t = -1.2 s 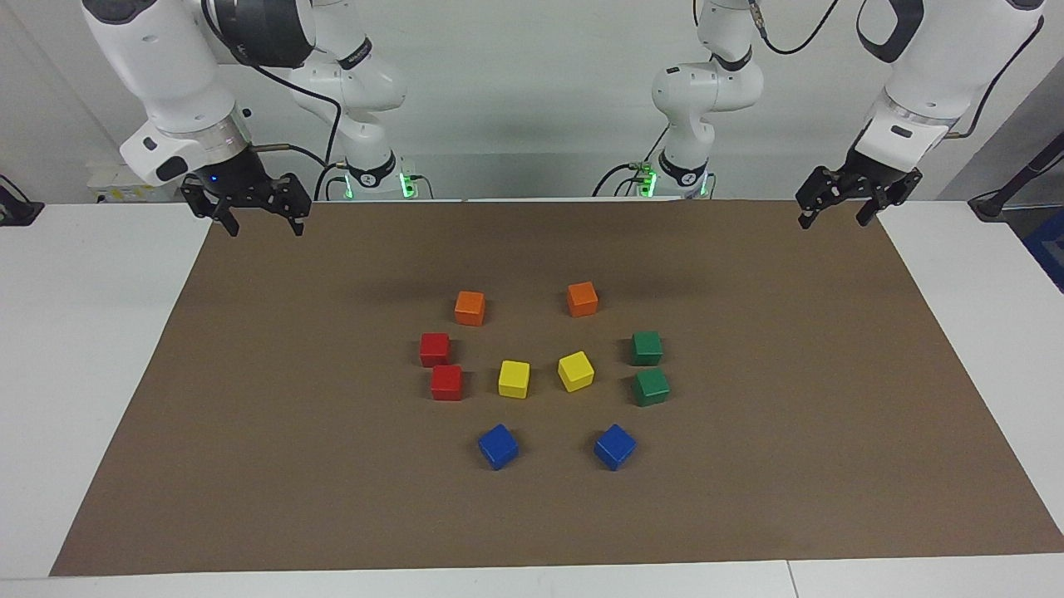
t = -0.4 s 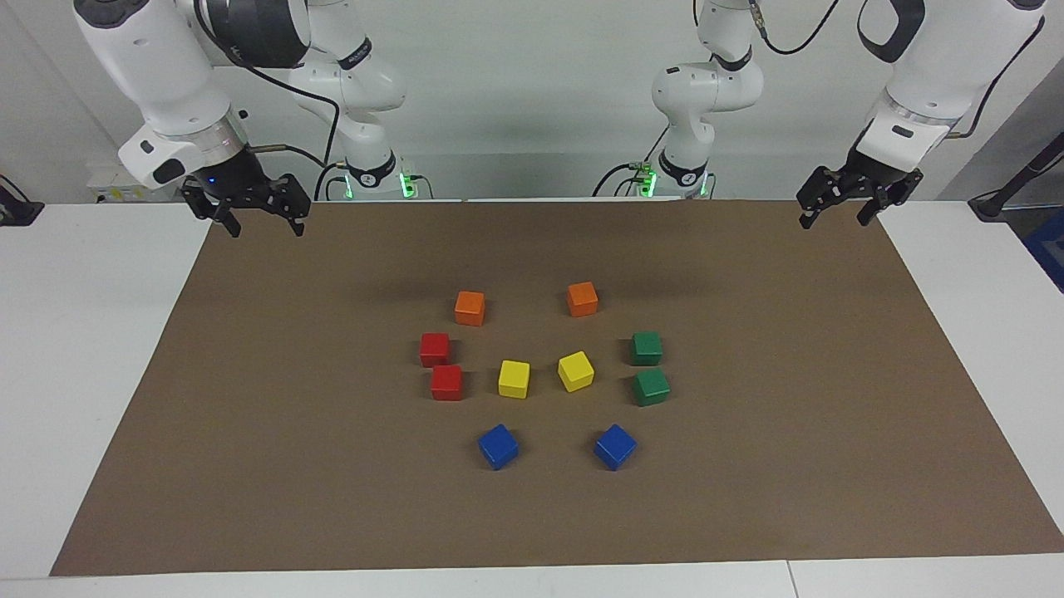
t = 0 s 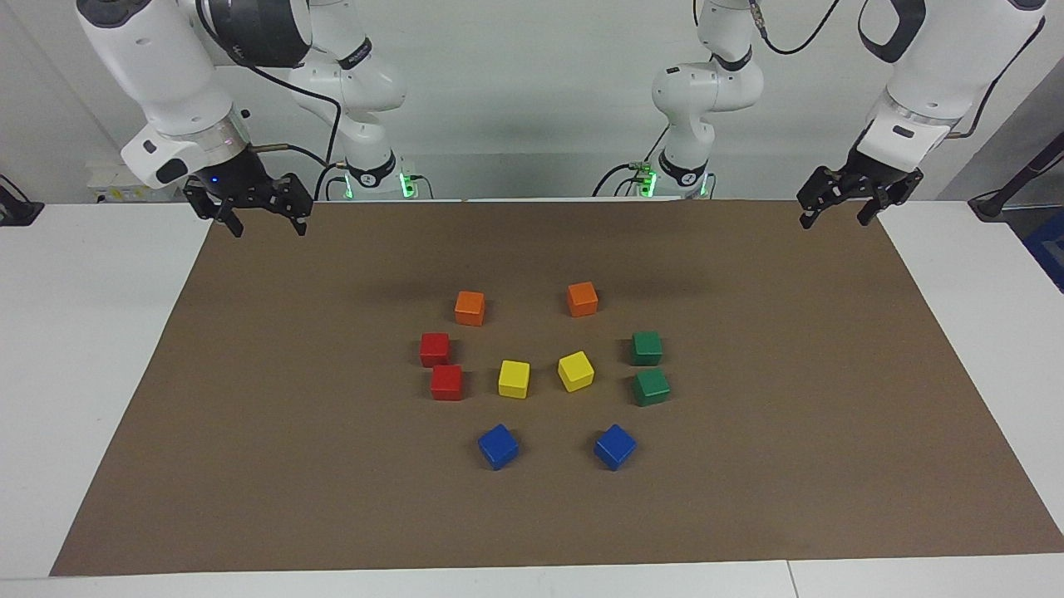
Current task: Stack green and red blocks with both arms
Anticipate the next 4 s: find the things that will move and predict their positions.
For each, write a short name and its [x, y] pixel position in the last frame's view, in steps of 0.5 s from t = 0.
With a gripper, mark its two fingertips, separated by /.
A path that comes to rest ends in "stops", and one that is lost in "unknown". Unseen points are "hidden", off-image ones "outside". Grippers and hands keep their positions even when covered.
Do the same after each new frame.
green block: [647, 347] [647, 347] [647, 347] [647, 347] [647, 347] [647, 347] [648, 347] [678, 340] [721, 329]
robot's left gripper: [808, 223]/[861, 220] [769, 234]/[823, 233] [671, 270]/[721, 272] [637, 302]/[684, 306] [630, 330]/[675, 332] [625, 350]/[670, 351] [626, 355]/[664, 356] [635, 357]/[660, 358] [719, 326]/[747, 325]
robot's right gripper: [242, 232]/[300, 231] [299, 243]/[357, 244] [357, 294]/[410, 298] [377, 317]/[426, 322] [393, 330]/[440, 337] [398, 337]/[443, 344] [410, 340]/[455, 346] [415, 348]/[458, 354] [421, 353]/[446, 357]

